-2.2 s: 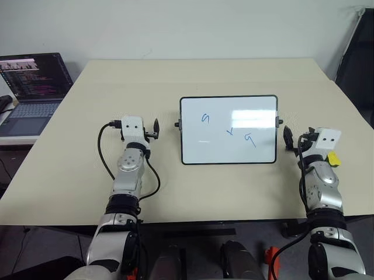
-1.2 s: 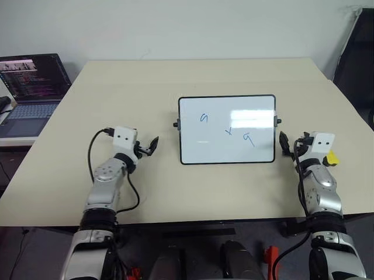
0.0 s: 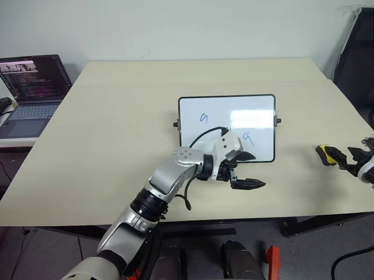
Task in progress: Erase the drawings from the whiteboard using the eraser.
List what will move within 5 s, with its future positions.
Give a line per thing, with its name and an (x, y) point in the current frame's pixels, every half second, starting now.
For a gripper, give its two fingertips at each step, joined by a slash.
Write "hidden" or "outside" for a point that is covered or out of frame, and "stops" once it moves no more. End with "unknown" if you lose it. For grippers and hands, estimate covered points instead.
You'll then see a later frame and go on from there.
yellow and black eraser: (327, 155) (327, 155) (327, 154) (323, 142) (288, 103) (205, 112) (206, 111) (197, 125) (196, 133) (207, 110) (205, 120)
left gripper: (266, 184)/(256, 158) (263, 183)/(253, 157) (261, 184)/(252, 158) (253, 182)/(243, 156) (221, 170)/(210, 146) (190, 164)/(176, 144) (186, 169)/(172, 150) (186, 170)/(171, 151) (187, 168)/(171, 150) (189, 167)/(174, 148) (190, 167)/(175, 148)
right gripper: (325, 146)/(348, 148) (321, 150)/(341, 150) (320, 151)/(337, 150) (318, 143)/(330, 141) (283, 107)/(296, 101) (197, 114)/(209, 107) (200, 115)/(210, 106) (191, 128)/(199, 119) (192, 137)/(199, 127) (203, 114)/(211, 106) (200, 125)/(209, 116)

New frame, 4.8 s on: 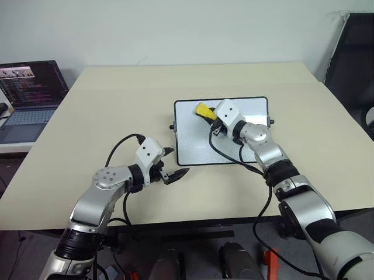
yellow and black eraser: (206, 113) (202, 132) (274, 107) (291, 122) (292, 125) (243, 104) (237, 118) (253, 120) (269, 122) (286, 133) (295, 138)
left gripper: (190, 169)/(175, 149) (191, 165)/(175, 146) (186, 153)/(171, 132) (188, 154)/(174, 133) (190, 153)/(177, 131) (192, 155)/(179, 133) (192, 158)/(179, 137) (190, 157)/(178, 136) (189, 156)/(176, 134) (187, 155)/(175, 133) (186, 154)/(174, 131)
right gripper: (202, 117)/(210, 108) (196, 136)/(206, 127) (265, 111)/(279, 102) (282, 128)/(295, 117) (283, 130)/(296, 120) (236, 109)/(248, 99) (231, 122)/(241, 114) (245, 125)/(257, 115) (260, 127)/(273, 116) (276, 139)/(288, 126) (285, 143)/(298, 132)

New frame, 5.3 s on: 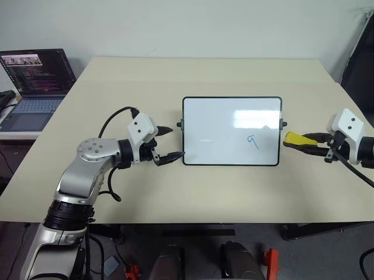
yellow and black eraser: (300, 141) (273, 127) (258, 127) (250, 150) (251, 155) (278, 131) (319, 109) (332, 146) (332, 158) (336, 162) (339, 164)
left gripper: (185, 153)/(174, 130) (188, 158)/(177, 136) (190, 161)/(179, 139) (190, 161)/(178, 139) (193, 161)/(181, 139) (196, 160)/(185, 137) (205, 158)/(195, 135) (236, 174)/(228, 147) (238, 177)/(231, 150) (194, 145)/(179, 136) (166, 128)/(147, 134)
right gripper: (290, 146)/(303, 135) (266, 132)/(278, 123) (252, 131)/(263, 123) (244, 155)/(253, 145) (246, 159)/(253, 149) (273, 137)/(282, 127) (315, 116)/(327, 107) (327, 150)/(340, 146) (322, 157)/(342, 154) (301, 144)/(323, 142) (285, 134)/(307, 133)

